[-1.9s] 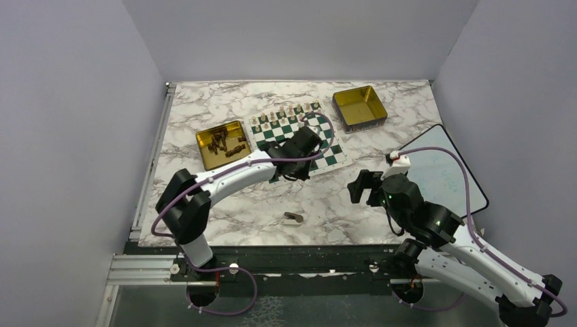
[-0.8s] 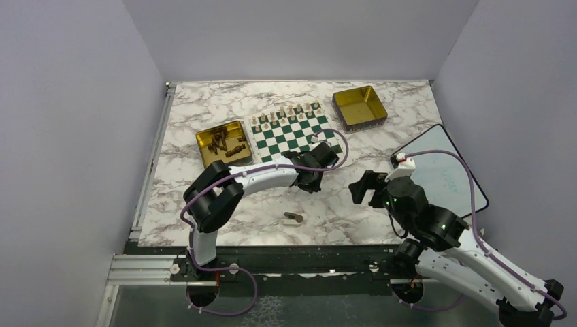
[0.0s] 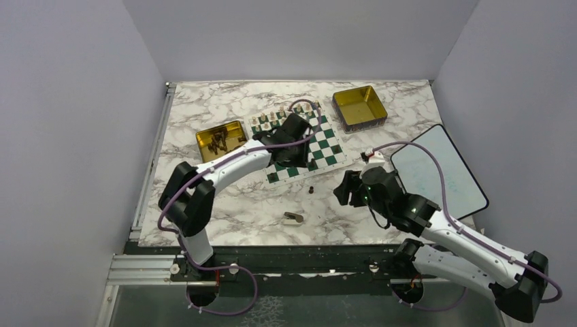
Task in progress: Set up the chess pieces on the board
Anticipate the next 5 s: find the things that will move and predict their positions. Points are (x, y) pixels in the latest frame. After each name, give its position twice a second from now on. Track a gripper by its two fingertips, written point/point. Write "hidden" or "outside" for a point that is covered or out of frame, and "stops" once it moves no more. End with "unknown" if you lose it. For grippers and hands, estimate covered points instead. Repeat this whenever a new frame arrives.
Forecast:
robot's left gripper: (298, 164)/(307, 164) (259, 154)/(267, 152) (252, 163)/(264, 164) stops
robot's right gripper: (335, 190)/(350, 188) (321, 193)/(330, 192) (307, 188)/(315, 187) (308, 189)/(312, 188) (311, 187)/(314, 187) (321, 171)/(325, 171) (341, 159)/(344, 159) (339, 156)/(342, 156) stops

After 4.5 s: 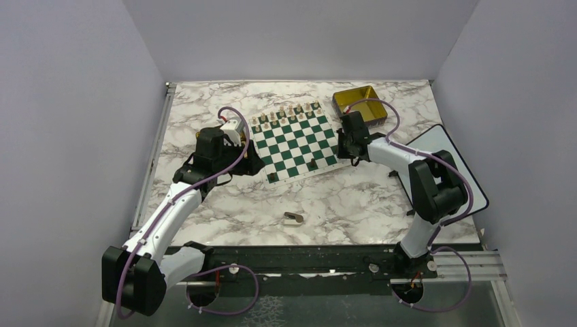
robot's left gripper: (250, 161)/(264, 163) (249, 161)/(264, 163) (249, 161)/(264, 163) (237, 155)/(249, 154) (206, 139)/(213, 137) (202, 141)/(207, 139) (204, 143)/(209, 142) (206, 144)/(209, 143) (208, 144)/(209, 143) (206, 141)/(207, 141) (226, 131)/(227, 130)
robot's right gripper: (339, 154)/(342, 154) (339, 154)/(343, 154) (336, 154)/(346, 155) (335, 144)/(346, 144) (330, 156)/(340, 155) (331, 152)/(341, 151) (331, 153)/(341, 152) (331, 153)/(341, 152) (332, 156)/(341, 155) (333, 160)/(350, 159) (334, 165)/(354, 164)

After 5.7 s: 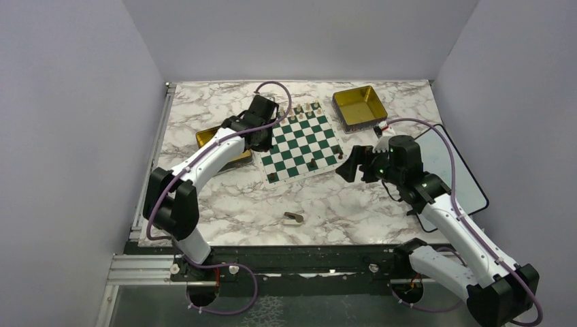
robot's left gripper: (265, 146)/(266, 146) (273, 159)/(274, 159) (271, 165)/(272, 165) (271, 165)/(272, 165) (266, 167)/(270, 168) (266, 163)/(272, 164) (266, 144)/(274, 144) (230, 131)/(235, 130) (213, 135)/(217, 134) (209, 138)/(212, 137) (210, 140)/(213, 139)

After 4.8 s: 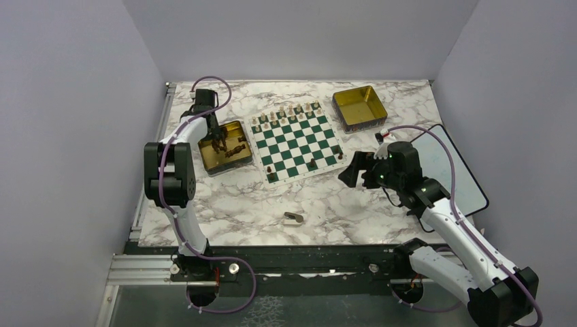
dark chess pawn: (215, 144) (215, 144) hidden hidden hidden hidden hidden hidden hidden (279, 165) (279, 165)
robot's left gripper: (210, 139)/(213, 138) (211, 142)/(213, 141) (212, 142)/(213, 142) (210, 136)/(211, 135) (225, 130)/(226, 130) (264, 138)/(265, 138) (282, 153)/(283, 153) (279, 159)/(280, 159) stops

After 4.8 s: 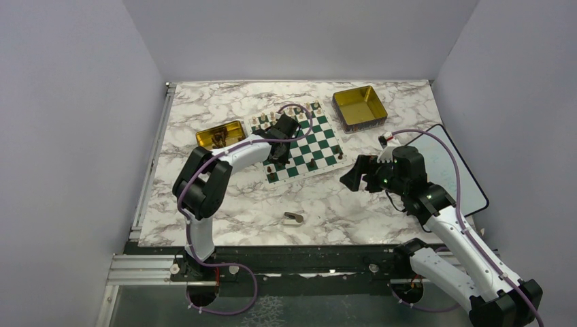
robot's left gripper: (279, 162)/(281, 163) (277, 163)/(282, 164) (280, 149)/(285, 150) (247, 129)/(251, 129) (208, 132)/(213, 131) (213, 136)/(217, 135) stops

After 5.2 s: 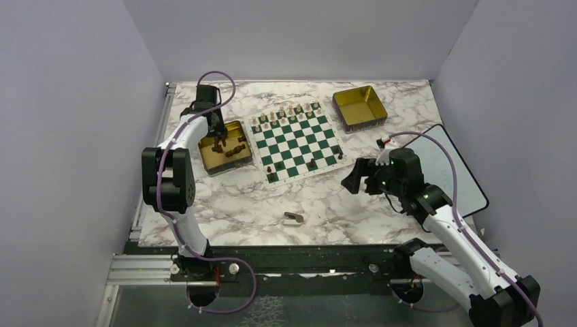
dark chess pawn: (218, 139) hidden hidden hidden hidden (288, 161) stops
robot's left gripper: (218, 134)/(220, 134) (244, 127)/(245, 127) (284, 136)/(286, 136) (292, 147)/(293, 147) (289, 155)/(290, 155) (289, 158)/(290, 158) (288, 159)/(289, 160) (288, 160)/(290, 161) (287, 160)/(291, 160) (288, 142)/(296, 143) (250, 127)/(258, 126)

